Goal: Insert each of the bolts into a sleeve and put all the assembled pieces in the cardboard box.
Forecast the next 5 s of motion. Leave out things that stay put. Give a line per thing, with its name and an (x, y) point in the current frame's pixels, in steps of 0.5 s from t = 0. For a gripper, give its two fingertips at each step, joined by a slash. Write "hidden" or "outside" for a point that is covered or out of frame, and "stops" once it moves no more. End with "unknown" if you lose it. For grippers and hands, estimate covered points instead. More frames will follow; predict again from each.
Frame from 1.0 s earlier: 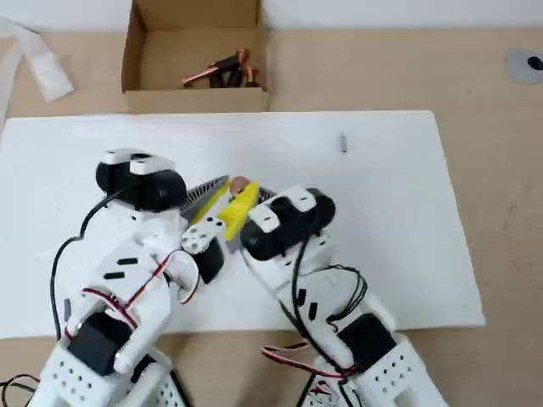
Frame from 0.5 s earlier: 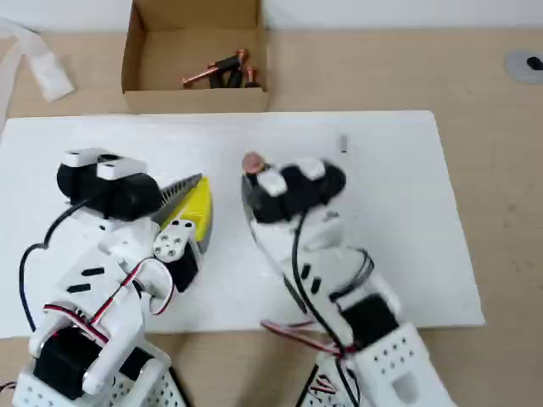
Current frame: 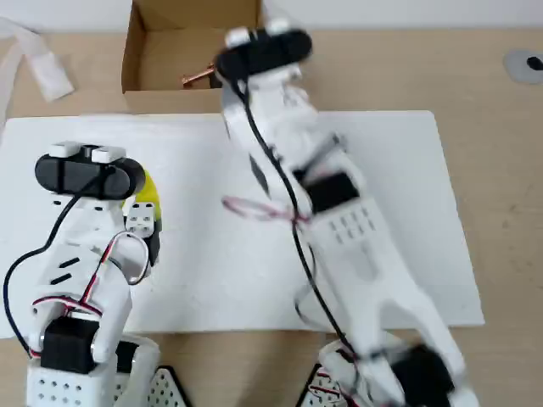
copper bolt in black sleeve: (240, 61) (237, 56) (237, 65) (240, 73) stops
left gripper: (133, 165)/(139, 167) (137, 170)/(143, 171) (141, 177)/(147, 179) (143, 181)/(149, 182) (140, 200)/(146, 202) (122, 206)/(128, 207) (118, 213)/(124, 214) (114, 220)/(120, 221) (113, 224)/(119, 225) (116, 237)/(122, 238) (114, 248)/(120, 249)
right gripper: (232, 70)/(247, 64) (230, 64)/(243, 60) (231, 73)/(244, 69) (231, 76)/(253, 70) (241, 70)/(261, 65) (293, 76)/(314, 75) (309, 133)/(330, 132) (326, 189)/(346, 189) (367, 231)/(386, 233) (370, 223)/(387, 226) (361, 224)/(370, 226)

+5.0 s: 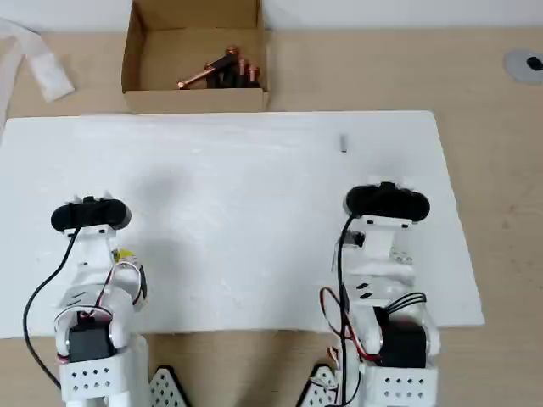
right gripper: (361, 224)/(370, 226) (294, 247)/(301, 244) (338, 234)/(345, 234) (355, 240)/(362, 240) (354, 249)/(361, 249) (352, 254)/(359, 254) stops

